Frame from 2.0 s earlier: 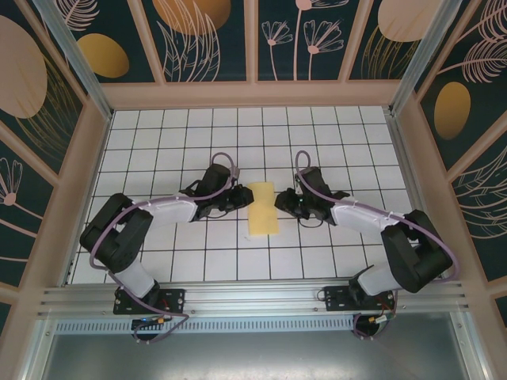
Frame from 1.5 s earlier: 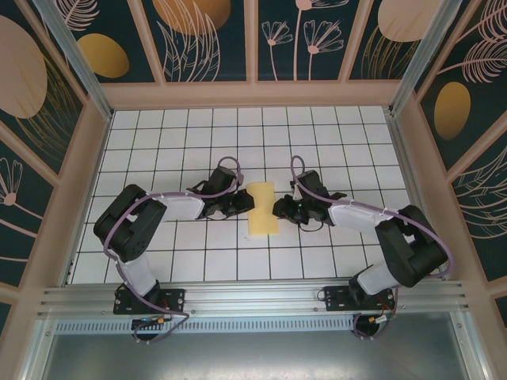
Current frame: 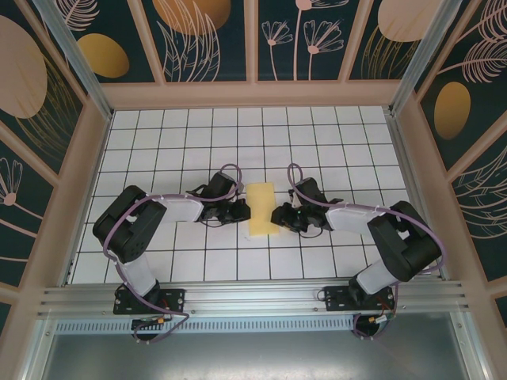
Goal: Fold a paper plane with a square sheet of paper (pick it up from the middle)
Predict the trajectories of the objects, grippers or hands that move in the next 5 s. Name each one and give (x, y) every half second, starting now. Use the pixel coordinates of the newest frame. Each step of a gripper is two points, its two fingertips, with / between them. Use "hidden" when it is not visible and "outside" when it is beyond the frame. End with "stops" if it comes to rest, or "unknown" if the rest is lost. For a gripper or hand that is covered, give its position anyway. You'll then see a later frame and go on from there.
robot's left gripper: (249, 217)/(250, 216) (249, 217)/(250, 216) (249, 216)/(250, 216) (248, 216)/(251, 215) (246, 215)/(250, 214) (241, 211)/(248, 211) (246, 218)/(257, 224) (254, 222)/(267, 235) (252, 221)/(263, 232) (256, 224)/(260, 227) (255, 224)/(259, 227)
robot's right gripper: (272, 221)/(280, 224) (271, 217)/(278, 221) (273, 210)/(277, 213) (274, 211)/(274, 212) stops

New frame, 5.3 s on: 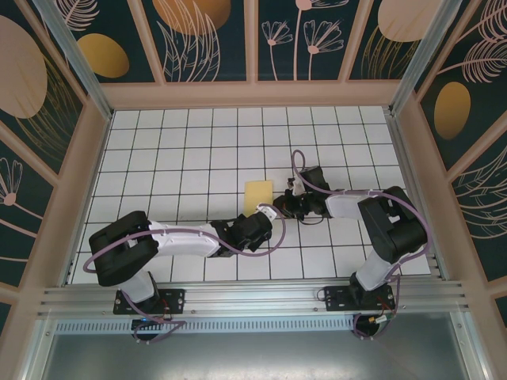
robot's right gripper: (271, 209)/(272, 210) (271, 209)/(273, 211) (277, 199)/(281, 202) (262, 189)/(263, 189) (265, 199)/(266, 199) stops

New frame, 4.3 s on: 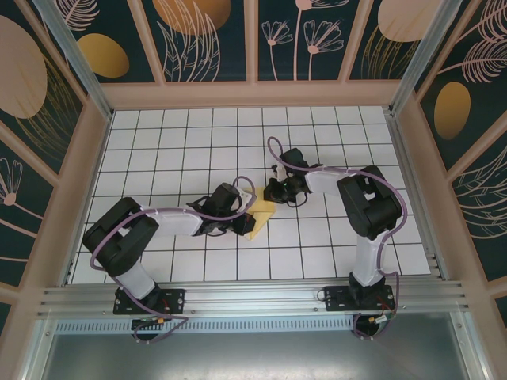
robot's left gripper: (254, 224)/(254, 224) (252, 226)/(252, 226) (253, 223)/(253, 223) (251, 223)/(252, 223) (252, 224)/(252, 224) (251, 224)/(251, 224) (251, 225)/(251, 225) (251, 225)/(252, 225) (251, 225)/(252, 225) (249, 223)/(255, 225) (252, 212)/(256, 213)
robot's right gripper: (265, 199)/(266, 200) (265, 199)/(266, 200) (265, 199)/(266, 200) (265, 199)/(266, 200) (265, 199)/(266, 200) (265, 199)/(266, 200) (266, 196)/(269, 197) (262, 208)/(262, 208) (261, 213)/(261, 213) stops

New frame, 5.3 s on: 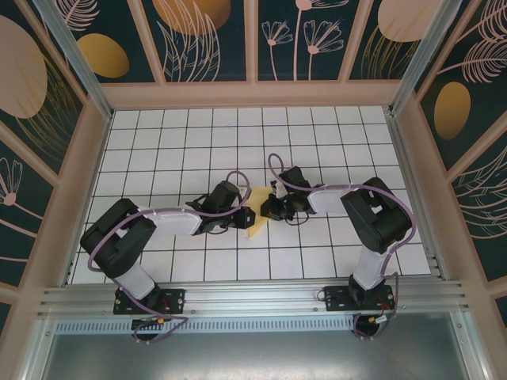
robot's right gripper: (261, 215)/(262, 215) (261, 214)/(262, 215) (262, 214)/(264, 214) (268, 207)/(270, 207) (268, 211)/(269, 212) (273, 208)/(274, 209) (274, 207)/(275, 208) (262, 210)/(263, 211) (262, 216)/(263, 216) (263, 217)/(264, 217) (260, 221)/(262, 222)

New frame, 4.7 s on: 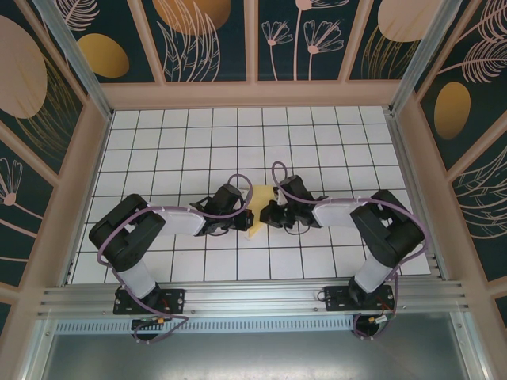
robot's right gripper: (260, 219)/(262, 220) (259, 220)/(261, 221) (258, 225)/(259, 226) (254, 226)/(255, 227) (253, 229)/(255, 229) (252, 231)/(253, 232) (249, 234)/(251, 234) (249, 234)/(251, 234) (267, 208)/(268, 209) (263, 210)/(265, 211) (271, 205)/(272, 207)

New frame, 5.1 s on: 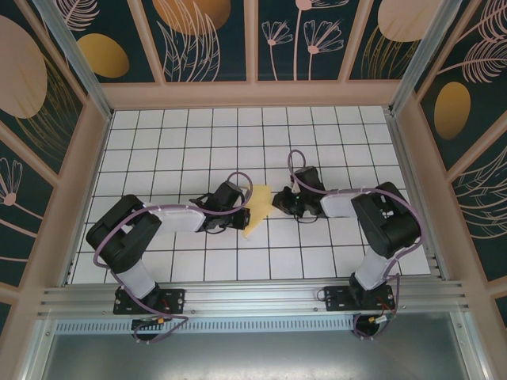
robot's left gripper: (246, 219)/(247, 219) (239, 213)/(248, 214) (251, 213)/(252, 213) (253, 227)/(253, 227) (250, 230)/(251, 230) (245, 236)/(247, 236) (240, 234)/(243, 234) (249, 222)/(250, 222) (246, 223)/(247, 223) stops
robot's right gripper: (273, 203)/(275, 205) (255, 208)/(256, 209) (255, 210)/(256, 211) (255, 210)/(257, 211) (256, 210)/(258, 211) (256, 210)/(258, 210) (257, 209)/(258, 210) (258, 203)/(260, 204) (254, 212)/(256, 213) (267, 209)/(269, 210) (274, 196)/(278, 199)

